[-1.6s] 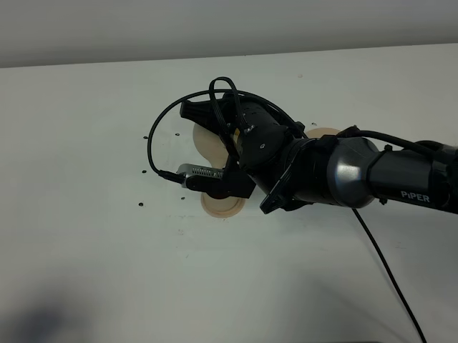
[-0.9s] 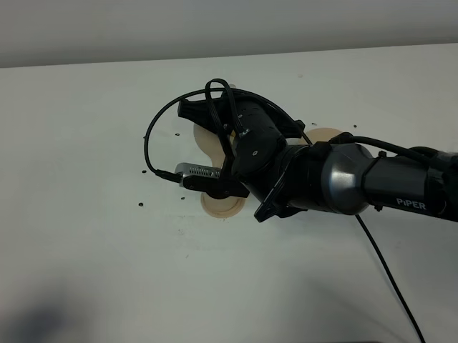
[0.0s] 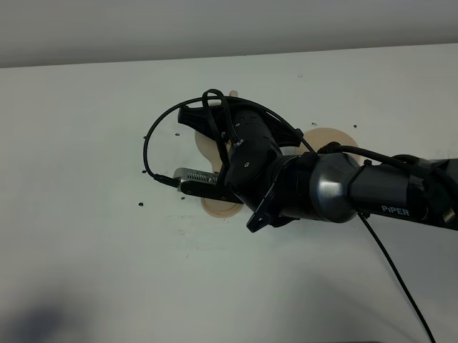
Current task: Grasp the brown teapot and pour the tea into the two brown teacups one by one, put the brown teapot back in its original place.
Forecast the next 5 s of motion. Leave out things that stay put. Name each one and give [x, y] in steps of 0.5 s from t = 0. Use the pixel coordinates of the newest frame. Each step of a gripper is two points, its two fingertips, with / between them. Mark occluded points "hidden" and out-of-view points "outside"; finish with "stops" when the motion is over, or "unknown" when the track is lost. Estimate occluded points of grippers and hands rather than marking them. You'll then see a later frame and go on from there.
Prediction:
brown teapot: [222, 137] [224, 139] [226, 140] [228, 138] [229, 137] [228, 138] [228, 141] [233, 142] hidden [229, 164] [237, 177]
black robot gripper: [228, 99]/[238, 100] [231, 101]/[241, 102] [233, 102]/[243, 103] [233, 100]/[244, 102] [233, 99]/[245, 100] [232, 101]/[244, 102] [235, 104]/[246, 106] [252, 105]/[261, 111] [261, 134]/[266, 142] [262, 164]/[260, 173] [269, 184]/[264, 193]

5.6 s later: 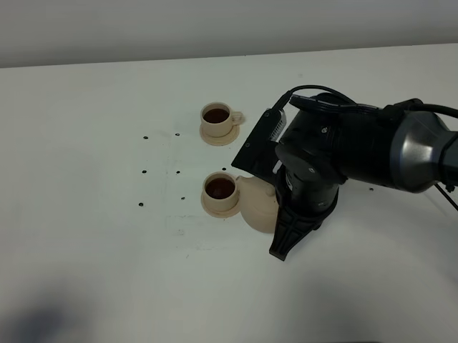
brown teapot: [268, 205] [272, 214] [295, 186] [317, 158] [327, 129] [330, 139] stops
black robot gripper: [298, 215]/[291, 223] [302, 225]/[295, 233] [324, 198]/[317, 205] [345, 171]/[338, 178] [354, 141]/[347, 148] [356, 151]/[349, 158] [354, 156]/[347, 163] [355, 155]/[348, 162] [381, 154]/[362, 168] [432, 191]/[410, 207] outside

